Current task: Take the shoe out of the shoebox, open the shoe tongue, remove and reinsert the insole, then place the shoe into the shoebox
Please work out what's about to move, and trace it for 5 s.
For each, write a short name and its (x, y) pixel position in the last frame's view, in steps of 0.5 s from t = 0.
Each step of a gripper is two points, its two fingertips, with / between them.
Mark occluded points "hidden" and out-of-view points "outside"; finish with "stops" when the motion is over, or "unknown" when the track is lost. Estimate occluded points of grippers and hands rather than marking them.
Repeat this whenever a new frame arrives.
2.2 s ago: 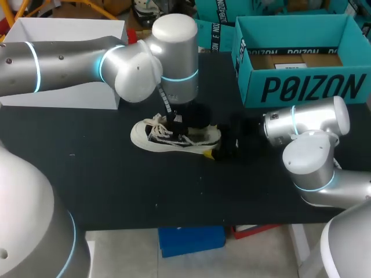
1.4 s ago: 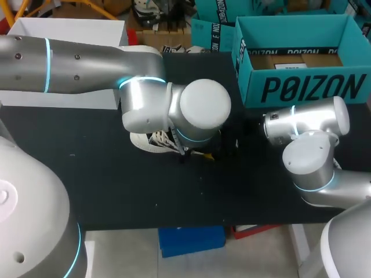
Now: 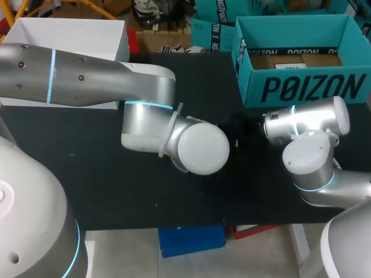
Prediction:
robot's left gripper: (185, 139)/(185, 144) (186, 142)/(186, 143) (184, 139)/(184, 139) (185, 143)/(185, 143) (189, 144)/(189, 144) (191, 142)/(191, 142) (192, 138)/(192, 138) (194, 138)/(194, 138) (195, 132)/(195, 132) stops

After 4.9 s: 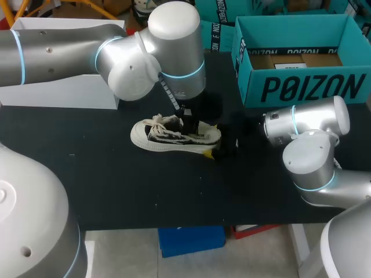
robot's left gripper: (197, 131)/(197, 131) (197, 131)/(197, 131) (197, 131)/(197, 131) (193, 127)/(193, 127) (188, 114)/(188, 114) (188, 118)/(188, 118) (187, 122)/(187, 122) (187, 127)/(187, 127) (185, 130)/(185, 130) (186, 137)/(186, 137) (189, 142)/(189, 142)

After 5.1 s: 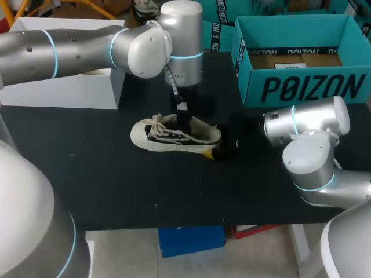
robot's left gripper: (189, 142)/(189, 142) (189, 142)/(189, 142) (189, 141)/(188, 144) (188, 143)/(187, 145) (182, 142)/(182, 144) (178, 143)/(178, 144) (178, 142)/(178, 142) (178, 140)/(178, 141) (177, 134)/(177, 137) (178, 128)/(178, 130) (180, 132)/(180, 132)

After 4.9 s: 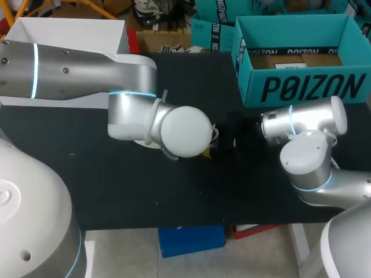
robot's left gripper: (179, 132)/(179, 132) (181, 132)/(181, 132) (184, 134)/(184, 134) (189, 136)/(189, 136) (191, 135)/(191, 135) (191, 129)/(191, 129) (192, 128)/(192, 128) (193, 129)/(193, 129) (189, 135)/(189, 135) (188, 142)/(188, 142) (189, 142)/(189, 142)

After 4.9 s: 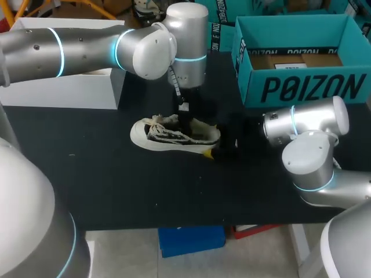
robot's left gripper: (189, 142)/(189, 142) (190, 144)/(190, 144) (190, 142)/(189, 144) (190, 143)/(190, 145) (186, 138)/(185, 145) (184, 137)/(183, 144) (186, 139)/(186, 146) (188, 138)/(187, 145) (188, 135)/(188, 142) (188, 131)/(188, 138) (189, 137)/(189, 138)

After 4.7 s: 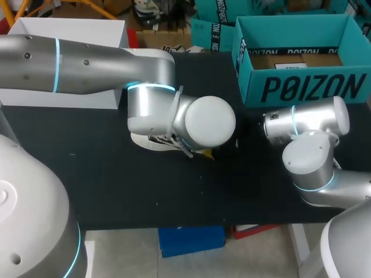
robot's left gripper: (188, 132)/(188, 138) (190, 139)/(190, 140) (189, 141)/(189, 142) (191, 140)/(191, 140) (194, 141)/(194, 141) (197, 144)/(196, 145) (199, 145)/(199, 145) (199, 146)/(199, 146) (195, 139)/(195, 139) (195, 131)/(195, 131) (189, 127)/(189, 127)

